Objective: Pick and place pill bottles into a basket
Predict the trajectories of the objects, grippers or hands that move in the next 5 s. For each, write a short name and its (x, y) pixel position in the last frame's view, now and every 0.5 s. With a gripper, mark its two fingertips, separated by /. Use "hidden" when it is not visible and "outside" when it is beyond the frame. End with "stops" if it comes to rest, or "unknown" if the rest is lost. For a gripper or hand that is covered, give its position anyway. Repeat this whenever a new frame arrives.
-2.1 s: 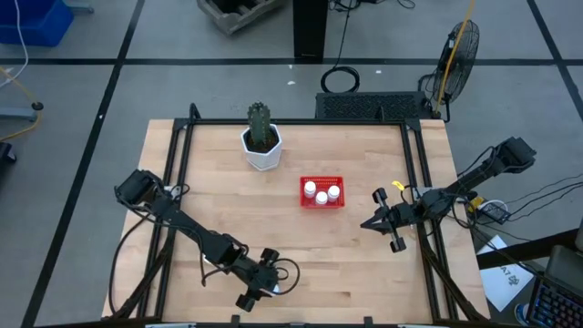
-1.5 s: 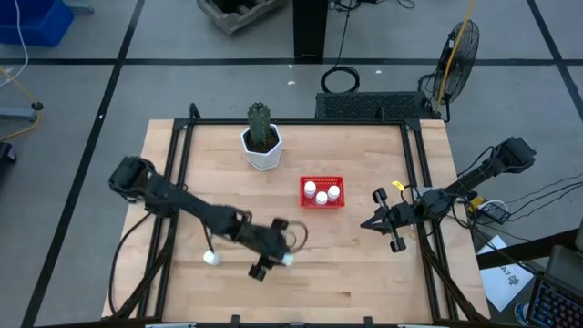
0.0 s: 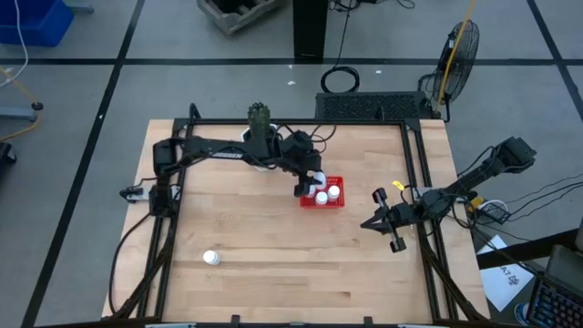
white pill bottle: (319, 179) (320, 182) (324, 186) stops
robot's left gripper: (321, 173)/(320, 182) (322, 176)/(321, 185) (323, 178)/(322, 188) (324, 177)/(323, 188) (318, 175)/(317, 185) (292, 192)/(290, 196) (264, 190)/(263, 193) stops
robot's right gripper: (362, 226)/(362, 226) (362, 226)/(362, 226) (362, 226)/(361, 226) (361, 226)/(361, 226) (361, 226)/(361, 226) (365, 224)/(365, 224) (359, 181)/(359, 181) (339, 175)/(342, 168) (330, 177)/(330, 163) (328, 185)/(327, 176) (324, 191)/(322, 181)

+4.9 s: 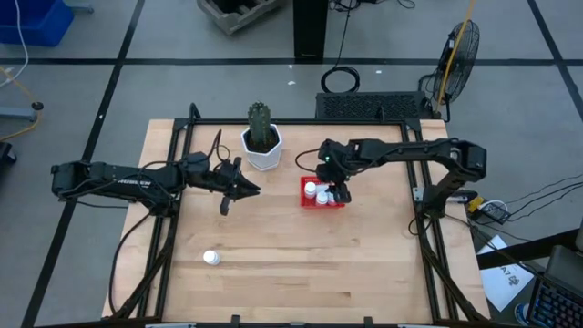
white pill bottle: (310, 190) (313, 190) (314, 190) (314, 191) (314, 196) (312, 202) (313, 202) (314, 202) (314, 197) stops
robot's right gripper: (325, 190)/(323, 180) (326, 192)/(324, 183) (328, 194)/(326, 184) (330, 195)/(328, 186) (328, 200)/(326, 191) (326, 198)/(325, 191) (327, 200)/(325, 190) (326, 198)/(325, 192) (325, 182)/(324, 176) (343, 179)/(341, 173) (374, 173)/(371, 167)

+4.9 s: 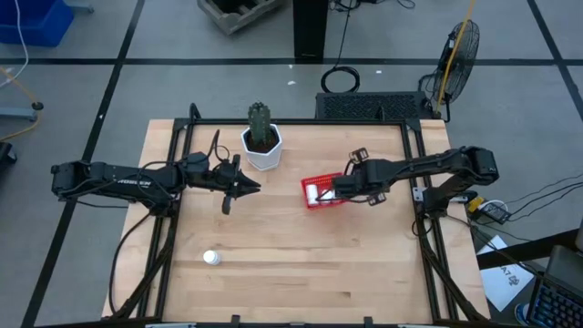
white pill bottle: (338, 194) (338, 194) (328, 187) (327, 188) (326, 190) (326, 190) (326, 190) (326, 190) (326, 190) (327, 189) (332, 188)
robot's right gripper: (366, 173)/(364, 167) (399, 177)/(394, 172) (390, 194)/(386, 189) (393, 200)/(388, 194) (392, 200)/(385, 191) (367, 201)/(363, 190) (329, 193)/(331, 182) (319, 184)/(323, 175) (319, 187)/(324, 179) stops

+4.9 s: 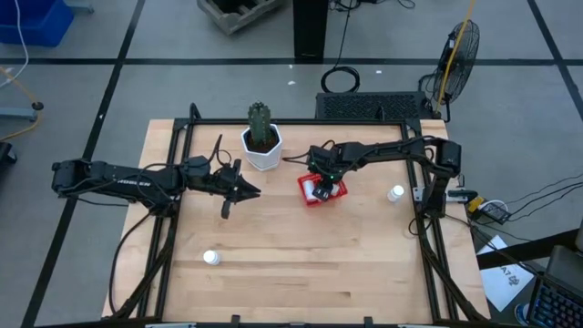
white pill bottle: (332, 188) (332, 187) (330, 186) (327, 185) (322, 190) (315, 200) (314, 216) (310, 231) (306, 236) stops
robot's right gripper: (320, 187)/(324, 180) (322, 185)/(323, 184) (322, 190)/(324, 181) (323, 192)/(325, 184) (317, 181)/(319, 173) (304, 178)/(307, 169) (314, 225)/(316, 214) (307, 232)/(310, 223) (300, 239)/(304, 226) (299, 245)/(303, 227) (316, 197)/(324, 183)

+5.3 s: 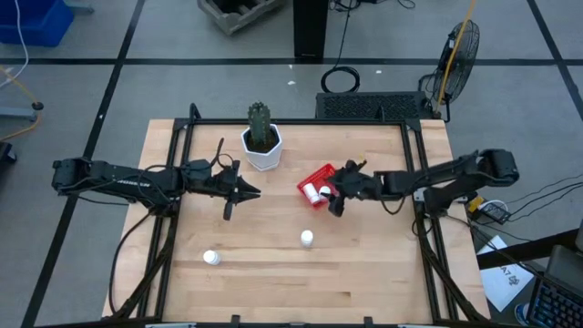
white pill bottle: (324, 192) (325, 190) (326, 188) (327, 184) (328, 181) (330, 177) hidden hidden hidden hidden hidden
robot's right gripper: (320, 191)/(326, 178) (320, 196)/(326, 182) (320, 190)/(324, 181) (322, 178)/(327, 170) (322, 176)/(327, 166) (318, 181)/(323, 170) (320, 190)/(325, 180) (323, 197)/(324, 185) (321, 196)/(322, 185) (321, 197)/(322, 186) (322, 189)/(322, 181)

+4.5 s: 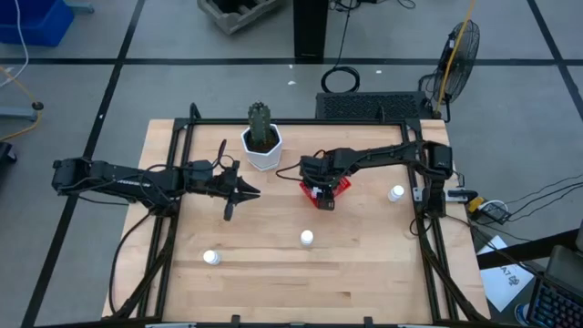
white pill bottle: (317, 190) hidden hidden hidden (365, 218) (369, 226) (371, 232) (368, 228) hidden hidden hidden
robot's right gripper: (321, 197)/(322, 186) (322, 189)/(322, 181) (335, 186)/(333, 176) (365, 203)/(357, 199) (372, 217)/(363, 213) (379, 225)/(370, 221) (378, 233)/(368, 225) (379, 226)/(368, 218) (357, 226)/(356, 214) (347, 229)/(347, 217) (365, 235)/(360, 224)

